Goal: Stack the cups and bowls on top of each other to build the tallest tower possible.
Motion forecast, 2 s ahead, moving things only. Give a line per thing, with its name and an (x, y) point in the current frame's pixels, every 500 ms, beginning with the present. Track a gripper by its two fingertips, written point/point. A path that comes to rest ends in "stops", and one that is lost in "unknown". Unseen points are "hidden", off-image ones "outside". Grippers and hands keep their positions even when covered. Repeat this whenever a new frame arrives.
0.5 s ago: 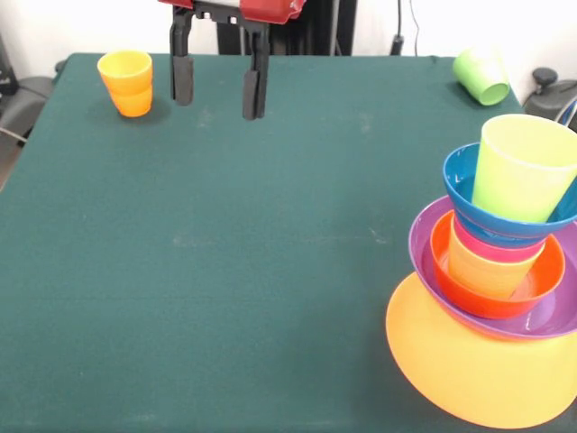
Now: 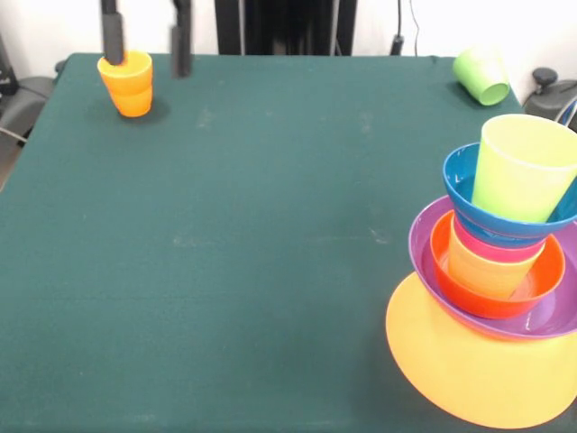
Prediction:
robot gripper: (114, 61)/(180, 75) (64, 38)/(113, 51) (78, 49)/(122, 60) (120, 59)/(164, 69) (128, 60)/(172, 70)

